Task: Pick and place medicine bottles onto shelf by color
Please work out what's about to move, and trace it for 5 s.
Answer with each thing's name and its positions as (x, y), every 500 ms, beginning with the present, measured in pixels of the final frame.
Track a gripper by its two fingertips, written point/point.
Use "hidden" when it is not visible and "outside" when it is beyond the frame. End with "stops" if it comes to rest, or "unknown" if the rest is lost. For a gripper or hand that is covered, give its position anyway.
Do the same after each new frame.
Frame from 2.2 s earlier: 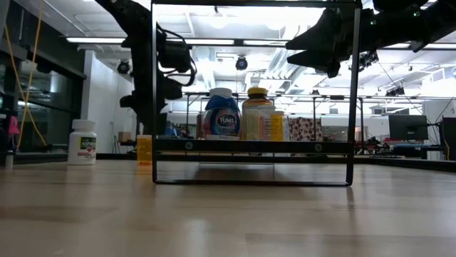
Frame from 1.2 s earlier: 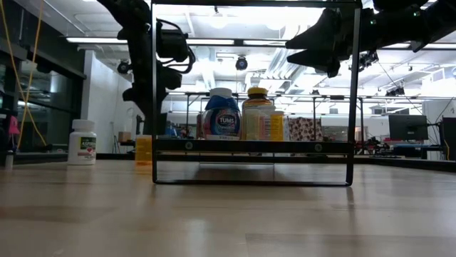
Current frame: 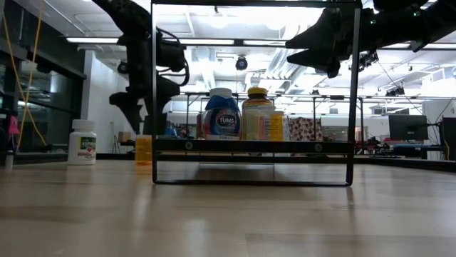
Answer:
orange pill bottle with white cap: (145, 150) (145, 150) (145, 150) (145, 149) (144, 140) (151, 101) (192, 75) (211, 112) (212, 113) (210, 119) (210, 119)
robot's left gripper: (138, 132)/(155, 130) (139, 145)/(157, 143) (139, 144)/(156, 143) (142, 144)/(154, 143) (142, 136)/(154, 132) (141, 103)/(151, 93) (197, 70)/(206, 51) (211, 108)/(215, 104) (216, 106)/(217, 101) (215, 115)/(216, 109) (221, 106)/(224, 97)

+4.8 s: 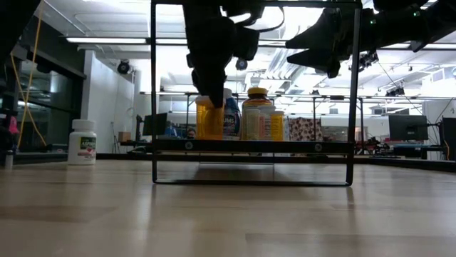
orange pill bottle with white cap: (210, 119) (210, 119) (210, 119) (210, 119) (210, 119) (210, 119) (210, 119) (210, 119) (210, 119) (215, 120) (221, 121)
robot's left gripper: (218, 116)/(219, 110) (229, 83)/(232, 69) (217, 77)/(217, 76) (213, 85)/(213, 85) (218, 100)/(218, 100) (219, 105)/(219, 104) (221, 102)/(221, 102) (213, 83)/(213, 83) (178, 98)/(178, 98) (191, 129)/(191, 129) (214, 121)/(214, 121)

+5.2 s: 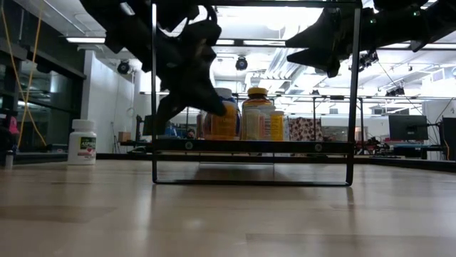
white aspirin bottle: (83, 143) (83, 143) (83, 143) (83, 143) (81, 143) (78, 143) (75, 143) (73, 143) (77, 137) (84, 131) (125, 119)
robot's left gripper: (225, 115)/(225, 115) (193, 78)/(193, 78) (115, 87)/(117, 86) (76, 106)/(91, 109) (79, 120)/(97, 122) (62, 123)/(81, 125) (69, 124)/(86, 125) (59, 137)/(75, 139) (71, 135)/(86, 136) (85, 124)/(95, 124) (120, 88)/(128, 78)

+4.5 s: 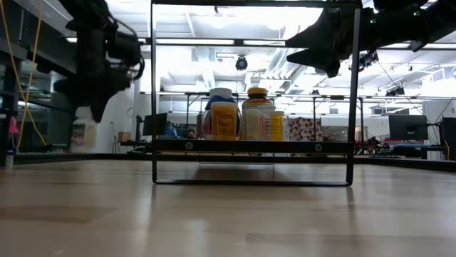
white aspirin bottle: (84, 131) (125, 119) (165, 107) (200, 99) (213, 107) (224, 111) stops
robot's left gripper: (85, 124)/(95, 124) (120, 88)/(128, 78) (178, 61)/(184, 44) (202, 97)/(204, 89) (219, 97)/(220, 90) (212, 88)/(214, 75) (206, 5)/outside (154, 35)/(154, 35) (123, 52)/(123, 52) (122, 64)/(122, 64) (120, 60)/(120, 60)
robot's right gripper: (285, 45)/(287, 59) (285, 45)/(287, 59) (285, 45)/(287, 59) (286, 45)/(287, 59) (285, 45)/(287, 59) (285, 45)/(287, 59) (285, 44)/(287, 58) (285, 43)/(287, 57) (286, 38)/(287, 53) (320, 45)/(320, 46) (343, 51)/(343, 52)

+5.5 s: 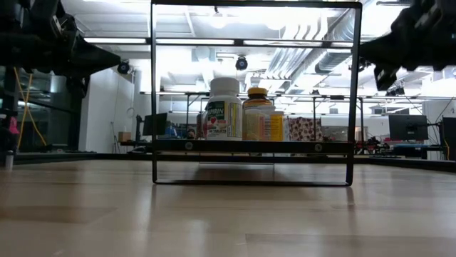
robot's left gripper: (120, 60)/(120, 60) (120, 60)/(120, 60) (120, 60)/(120, 60) (118, 51)/(118, 51) (117, 53)/(117, 53) (117, 53)/(117, 53) (117, 53)/(117, 53) (117, 53)/(117, 53) (96, 42)/(96, 41) (89, 37)/(89, 37) (89, 37)/(89, 37)
robot's right gripper: (352, 47)/(352, 47) (357, 57)/(357, 57) (358, 67)/(358, 67) (358, 67)/(358, 67) (357, 61)/(357, 61) stops

